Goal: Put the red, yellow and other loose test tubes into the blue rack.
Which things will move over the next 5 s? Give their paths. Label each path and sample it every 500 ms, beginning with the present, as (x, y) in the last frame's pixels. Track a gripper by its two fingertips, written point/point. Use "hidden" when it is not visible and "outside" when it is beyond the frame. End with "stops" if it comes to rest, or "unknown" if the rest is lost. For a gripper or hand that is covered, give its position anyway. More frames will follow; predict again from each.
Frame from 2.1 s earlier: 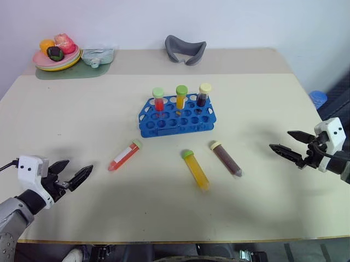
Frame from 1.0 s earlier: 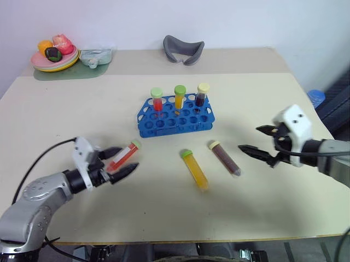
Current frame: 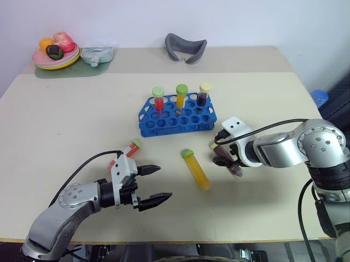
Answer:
brown test tube with cream cap: (226, 159) (227, 159) (228, 158) (222, 139) (215, 115) (208, 91) (207, 100) (207, 104) (206, 112) (205, 112) (203, 111)
left gripper: (161, 168)/(172, 193) (161, 167)/(172, 193) (161, 166)/(173, 191) (158, 159)/(171, 183) (154, 151)/(168, 172) (150, 143)/(166, 162) (150, 139)/(167, 158) (151, 138)/(167, 157) (148, 139)/(163, 158) (133, 144)/(147, 163) (136, 156)/(146, 180)
right gripper: (213, 160)/(230, 145) (215, 159)/(231, 147) (221, 155)/(230, 150) (216, 135)/(226, 131) (210, 111)/(221, 108) (203, 86)/(216, 84) (202, 95)/(214, 93) (202, 97)/(216, 94) (198, 103)/(223, 95) (201, 141)/(218, 121) (182, 166)/(194, 142)

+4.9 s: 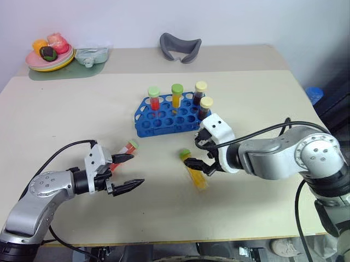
yellow test tube with green cap: (194, 170) (195, 168) (197, 167) (199, 161) (189, 118) (183, 99) (182, 103) (182, 107) (181, 113) stops
left gripper: (135, 156)/(145, 180) (137, 156)/(148, 180) (139, 157)/(150, 180) (140, 157)/(150, 180) (140, 149)/(153, 170) (138, 142)/(153, 161) (136, 139)/(151, 157) (134, 135)/(150, 153) (128, 131)/(146, 147) (116, 130)/(135, 145) (113, 143)/(129, 159)
right gripper: (184, 162)/(196, 136) (186, 165)/(197, 149) (190, 164)/(200, 159) (192, 159)/(202, 154) (182, 115)/(193, 109) (175, 93)/(187, 89) (174, 97)/(188, 92) (172, 100)/(189, 95) (171, 89)/(195, 77) (182, 138)/(194, 114) (185, 159)/(194, 132)

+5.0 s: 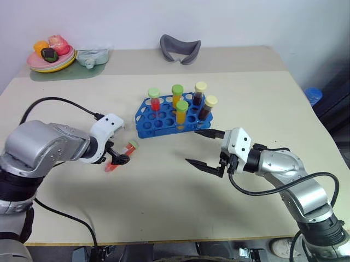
red test tube with light green cap: (122, 156) (122, 156) (116, 151) (131, 131) (145, 111) (157, 98) (159, 106) (164, 107) (164, 107) (163, 111) (161, 116)
left gripper: (113, 143)/(129, 159) (116, 143)/(130, 158) (114, 146)/(123, 154) (128, 126)/(138, 133) (141, 106)/(154, 112) (152, 93)/(166, 98) (155, 101)/(167, 105) (159, 104)/(171, 108) (155, 98)/(175, 107) (153, 99)/(175, 107) (155, 104)/(176, 109)
right gripper: (185, 159)/(194, 132) (179, 159)/(189, 133) (177, 158)/(187, 130) (182, 154)/(194, 129) (187, 150)/(201, 127) (191, 146)/(207, 126) (192, 144)/(208, 125) (193, 144)/(210, 124) (193, 144)/(210, 126) stops

